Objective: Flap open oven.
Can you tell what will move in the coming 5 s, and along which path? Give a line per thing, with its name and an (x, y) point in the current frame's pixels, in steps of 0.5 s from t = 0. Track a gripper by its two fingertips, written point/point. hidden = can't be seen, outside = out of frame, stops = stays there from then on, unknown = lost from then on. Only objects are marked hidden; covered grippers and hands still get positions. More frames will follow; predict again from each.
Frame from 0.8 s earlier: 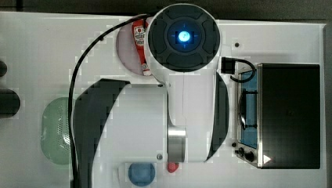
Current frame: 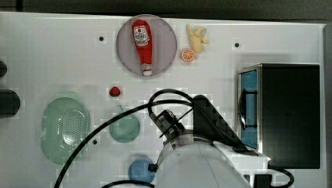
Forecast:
blue oven door with black handle: (249, 109) (249, 109) (249, 109) (249, 109) (249, 109) (249, 109) (249, 109) (246, 108) (239, 108) (231, 108) (221, 107)
gripper: (192, 147)/(172, 122) (189, 137)/(182, 127) (208, 138)/(201, 130) (248, 125)/(238, 120) (265, 120)/(256, 118) (263, 116)/(254, 114) (258, 117)/(249, 116) (257, 116)/(249, 115) (242, 111)/(234, 111) (222, 107)/(215, 108) (204, 109)/(199, 110)

